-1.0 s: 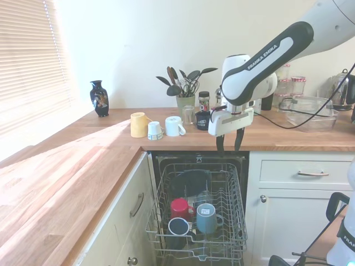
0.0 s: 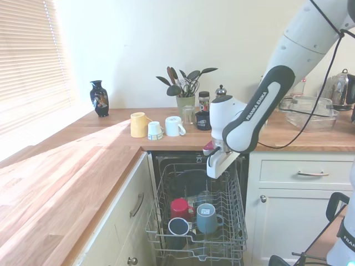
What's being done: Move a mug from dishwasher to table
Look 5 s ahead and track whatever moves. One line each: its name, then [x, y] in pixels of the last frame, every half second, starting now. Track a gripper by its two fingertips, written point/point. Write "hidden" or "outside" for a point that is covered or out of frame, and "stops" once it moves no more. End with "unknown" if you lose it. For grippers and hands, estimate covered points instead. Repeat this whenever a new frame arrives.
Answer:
gripper: [232, 178]/[222, 190] [224, 189]/[216, 203] [225, 200]/[220, 216] [221, 204]/[217, 221] [217, 209]/[214, 224] [217, 210]/[214, 225] [214, 211]/[212, 227] [213, 212]/[211, 228] [214, 215]/[213, 227] [214, 218]/[214, 223] [213, 221]/[213, 222]

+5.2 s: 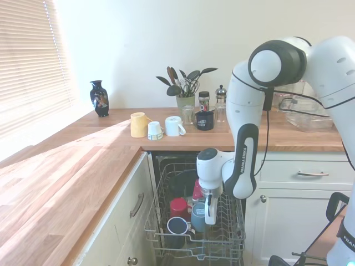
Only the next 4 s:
blue-gray mug: [202, 218] [200, 210] [197, 199] [194, 175] [198, 154] [203, 141] [206, 135] [204, 134] [201, 131]
gripper: [214, 220]/[213, 221] [212, 212]/[212, 214] [208, 202]/[208, 203] [205, 179]/[204, 180] [209, 157]/[208, 158] [215, 146]/[214, 147] [214, 143]/[213, 144] [212, 141]/[211, 142] [208, 138]/[207, 139]

